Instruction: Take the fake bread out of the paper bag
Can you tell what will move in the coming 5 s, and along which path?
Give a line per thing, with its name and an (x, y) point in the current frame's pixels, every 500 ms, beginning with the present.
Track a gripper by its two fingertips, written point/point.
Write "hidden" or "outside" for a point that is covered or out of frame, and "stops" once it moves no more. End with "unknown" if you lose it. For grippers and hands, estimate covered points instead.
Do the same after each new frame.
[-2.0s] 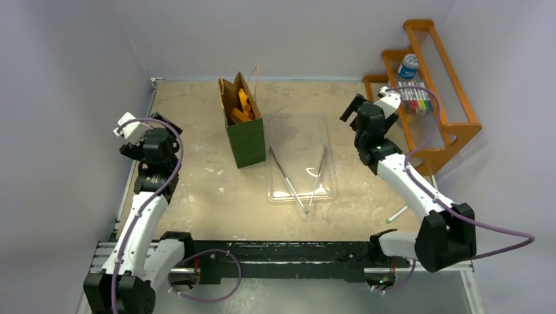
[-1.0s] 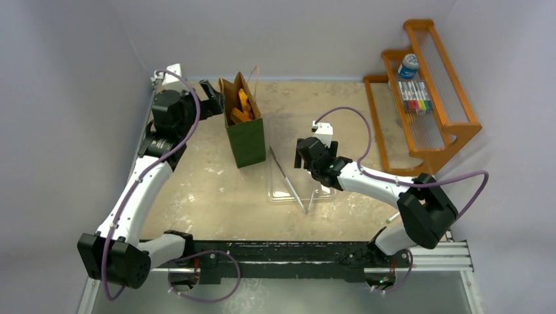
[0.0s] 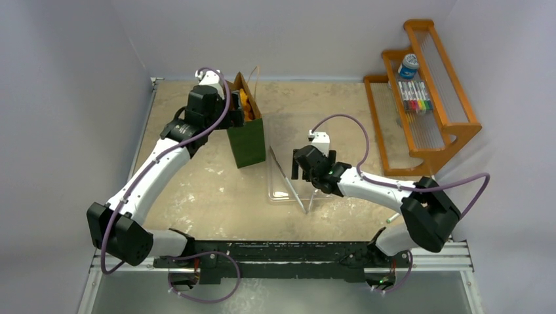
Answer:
metal tongs: (301, 178) (301, 178) (301, 178) (301, 180) (301, 180) (300, 177) (299, 172) (299, 170) (296, 174) (295, 172) (295, 168)
left gripper: (240, 124)/(237, 93) (235, 123)/(233, 94) (230, 120)/(228, 96) (225, 116)/(224, 101) (224, 114)/(223, 104) (225, 114)/(224, 105) (226, 114)/(225, 106) stops
right gripper: (295, 178)/(330, 178) (291, 186)/(327, 186) (288, 195)/(324, 193) (288, 200)/(323, 198) (287, 202)/(320, 201) (287, 198)/(319, 197) (290, 193)/(318, 190) (291, 191)/(320, 188) (289, 197)/(318, 192) (284, 197)/(315, 191) (284, 187)/(314, 183)

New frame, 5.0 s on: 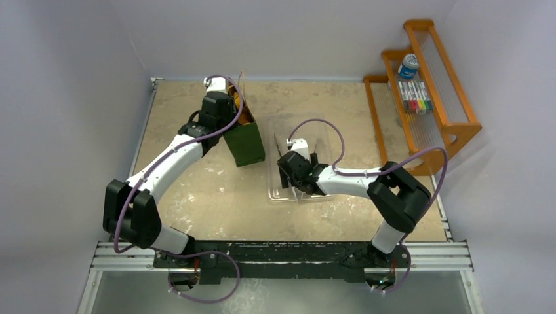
green paper bag: (241, 125) (241, 125) (241, 125) (241, 124) (243, 122) (247, 118) (194, 107) (227, 127) (233, 133) (226, 135) (226, 136)
metal tongs: (295, 167) (297, 166) (296, 167) (296, 167) (295, 167) (295, 167) (295, 167) (297, 166) (307, 170) (312, 170) (309, 165)
long orange fake bread: (240, 108) (240, 108) (240, 107) (240, 106) (243, 103) (249, 99) hidden (243, 116) (251, 134) (254, 138) (254, 138)
round fake bread slice: (240, 118) (240, 118) (240, 118) (240, 118) hidden hidden hidden (238, 132) hidden hidden hidden
left gripper: (230, 113)/(229, 106) (231, 113)/(230, 106) (231, 113)/(230, 106) (232, 112)/(232, 105) (236, 109)/(235, 102) (241, 101)/(240, 94) (221, 88)/(221, 81) (229, 108)/(230, 101) (245, 117)/(247, 112) (252, 126)/(254, 120) (251, 125)/(253, 120)
right gripper: (284, 186)/(314, 182) (290, 185)/(308, 182) (287, 185)/(310, 182) (289, 186)/(307, 184) (288, 186)/(308, 183) (289, 186)/(306, 184) (290, 186)/(306, 184) (294, 184)/(310, 181) (304, 186)/(320, 182) (312, 187)/(327, 183) (312, 185)/(326, 179)

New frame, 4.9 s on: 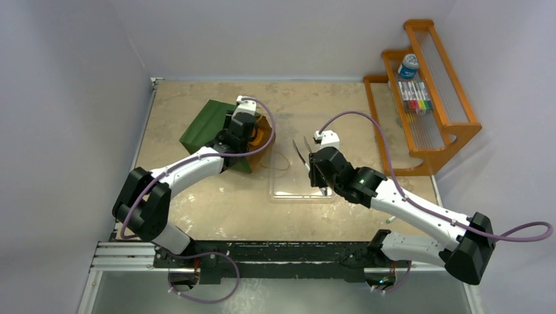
metal tongs: (311, 166) (296, 163) (285, 170) (277, 174) (275, 176) (276, 198) (274, 204) (272, 204) stops
right gripper: (314, 185)/(328, 180) (302, 183)/(316, 176) (290, 187)/(303, 179) (282, 191)/(295, 182) (278, 192)/(293, 183) (272, 189)/(292, 183) (279, 202)/(299, 195) (274, 192)/(306, 188) (263, 214)/(295, 204) (257, 226)/(284, 218) (262, 225)/(279, 219)

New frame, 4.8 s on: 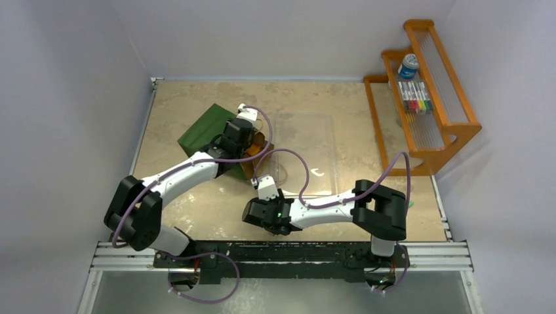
metal tongs: (268, 203) (268, 200) (266, 188) (264, 176) (262, 175) (259, 173) (260, 177) (261, 183) stops
right gripper: (261, 226)/(280, 220) (263, 223)/(279, 218) (266, 211)/(281, 204) (269, 199)/(282, 190) (267, 196)/(280, 188) (265, 194)/(278, 186) (264, 193)/(279, 185) (262, 193)/(280, 185) (261, 196)/(279, 188) (261, 201)/(279, 193) (265, 201)/(279, 194)

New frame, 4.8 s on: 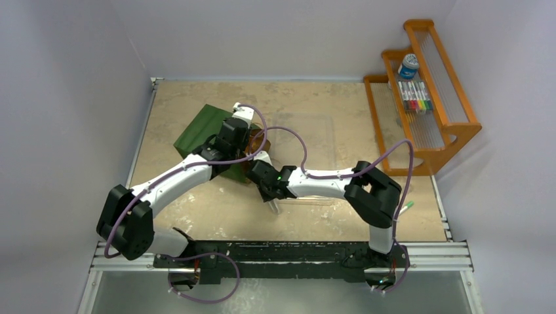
green paper bag: (221, 143) (221, 143) (221, 142) (221, 141) (220, 139) (214, 137) (209, 135) stops
metal tongs: (261, 183) (264, 179) (268, 176) (279, 182) (287, 185) (295, 179) (300, 174) (289, 170) (279, 166) (275, 158) (276, 152)
long orange fake bread: (247, 144) (247, 144) (248, 143) (253, 142) (257, 141) (263, 143) (267, 145) (265, 144) (263, 143) (264, 138) (263, 135)
left gripper: (246, 132)/(248, 127) (246, 130)/(248, 125) (247, 128)/(249, 123) (249, 122)/(251, 117) (249, 118)/(251, 113) (243, 117)/(245, 112) (238, 116)/(240, 110) (237, 112)/(239, 107) (236, 109)/(238, 104) stops
right gripper: (264, 201)/(278, 194) (268, 201)/(282, 194) (273, 201)/(287, 193) (283, 202)/(296, 194) (290, 201)/(304, 193) (297, 197)/(311, 191) (301, 194)/(315, 188) (291, 190)/(305, 183) (283, 185)/(296, 177) (281, 177)/(294, 168) (281, 171)/(293, 163)

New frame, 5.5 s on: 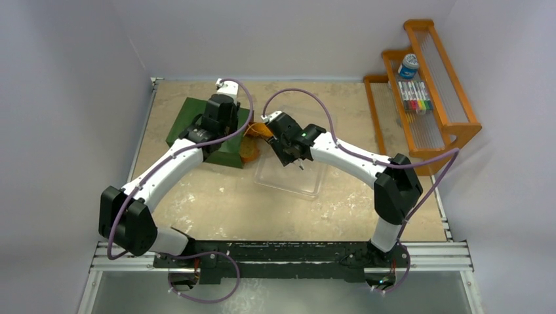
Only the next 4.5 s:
metal tongs: (281, 147) (284, 147) (288, 147) (292, 149) (300, 159) (299, 167) (298, 175) (299, 169) (300, 163) (295, 155)
left gripper: (231, 109)/(233, 104) (235, 112)/(237, 105) (240, 115)/(241, 107) (243, 118)/(245, 108) stops
right gripper: (284, 165)/(296, 156) (288, 164)/(301, 156) (291, 164)/(305, 156) (296, 164)/(309, 157) (300, 172)/(314, 166) (300, 181)/(314, 176) (299, 190)/(315, 186) (298, 184)/(316, 181) (297, 178)/(316, 176) (295, 170)/(314, 167)

